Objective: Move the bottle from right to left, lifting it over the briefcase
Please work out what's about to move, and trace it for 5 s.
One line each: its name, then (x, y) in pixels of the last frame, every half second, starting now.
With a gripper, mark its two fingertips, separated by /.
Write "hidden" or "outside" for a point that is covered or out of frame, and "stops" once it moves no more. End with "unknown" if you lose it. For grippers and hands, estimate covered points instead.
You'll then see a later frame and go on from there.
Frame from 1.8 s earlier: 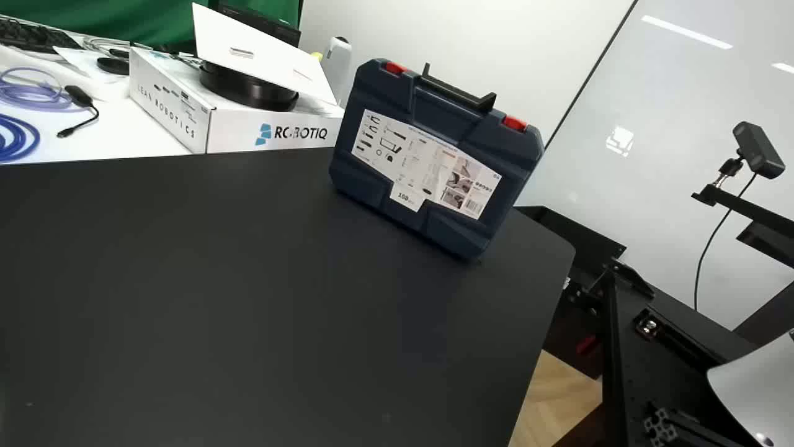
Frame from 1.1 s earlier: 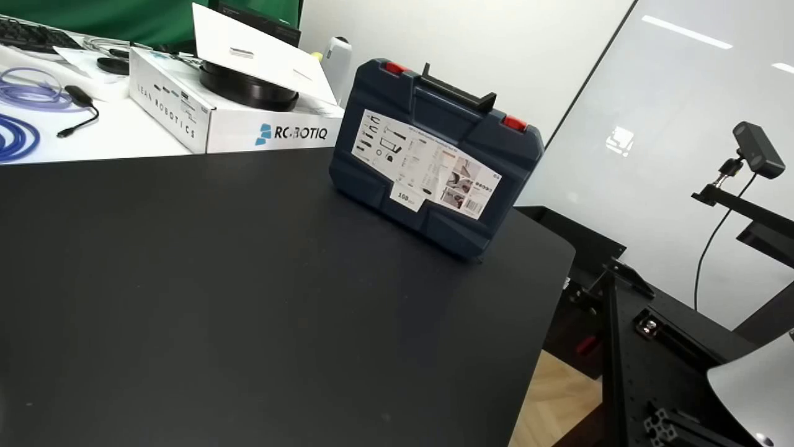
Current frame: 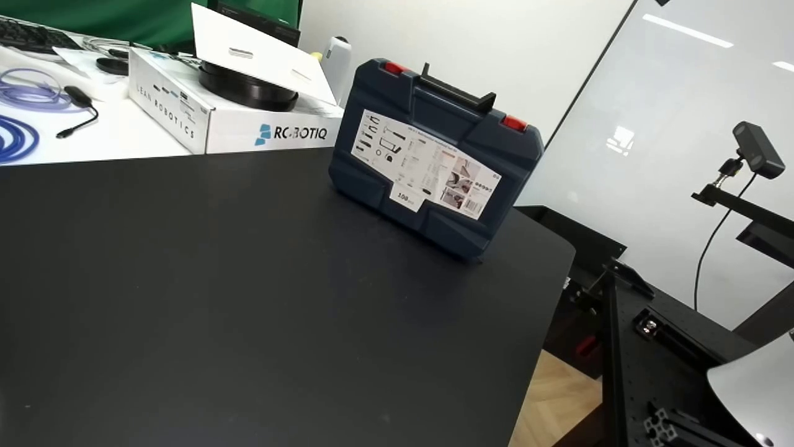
black two-finger robot gripper: (648, 0)/(661, 5) (610, 16)/(625, 24) (572, 32)/(588, 43) (557, 73)/(573, 87) (541, 114)/(558, 131) (529, 144)/(546, 163) (522, 152)/(540, 170) (512, 163)/(533, 179) (507, 170)/(531, 185) (500, 171)/(526, 185) (494, 170)/(519, 185)

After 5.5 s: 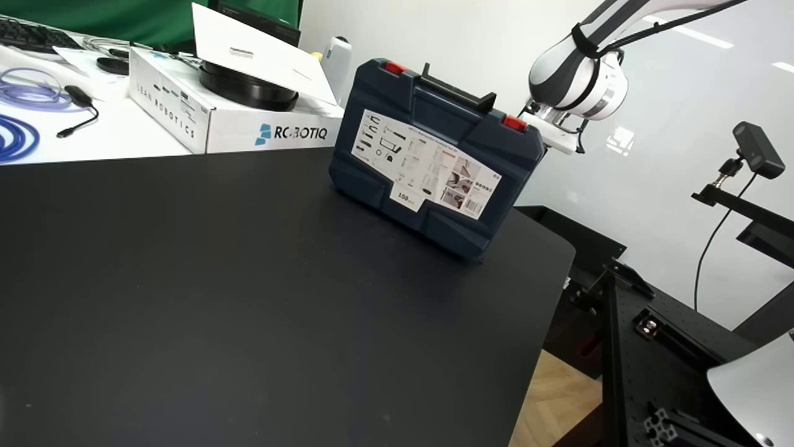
green-labelled bottle: hidden hidden hidden hidden hidden hidden hidden (479, 68) (485, 10) hidden hidden
black two-finger robot gripper: (488, 169)/(514, 184) (484, 173)/(510, 187) (480, 178)/(506, 191) (481, 180)/(503, 192) (483, 182)/(500, 192) (482, 176)/(500, 186) (481, 121)/(499, 133) (489, 52)/(504, 63) (501, 0)/(511, 10) outside outside

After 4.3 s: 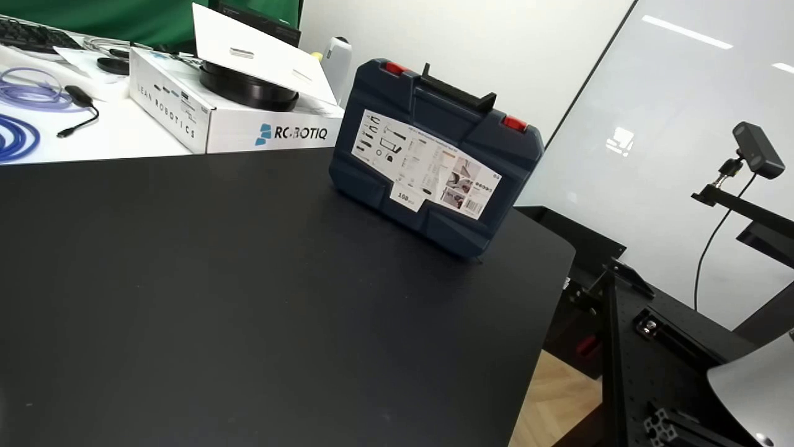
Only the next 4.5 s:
green-labelled bottle: hidden hidden (396, 93) (413, 217) (417, 267) (410, 274) (399, 265) (389, 256) (381, 250) (377, 248)
black two-finger robot gripper: outside outside (418, 46)/(452, 83) (428, 181)/(448, 197) (424, 240)/(446, 235) (414, 245)/(439, 238) (402, 233)/(428, 230) (391, 221)/(417, 221) (382, 214)/(409, 216) (378, 214)/(406, 217)

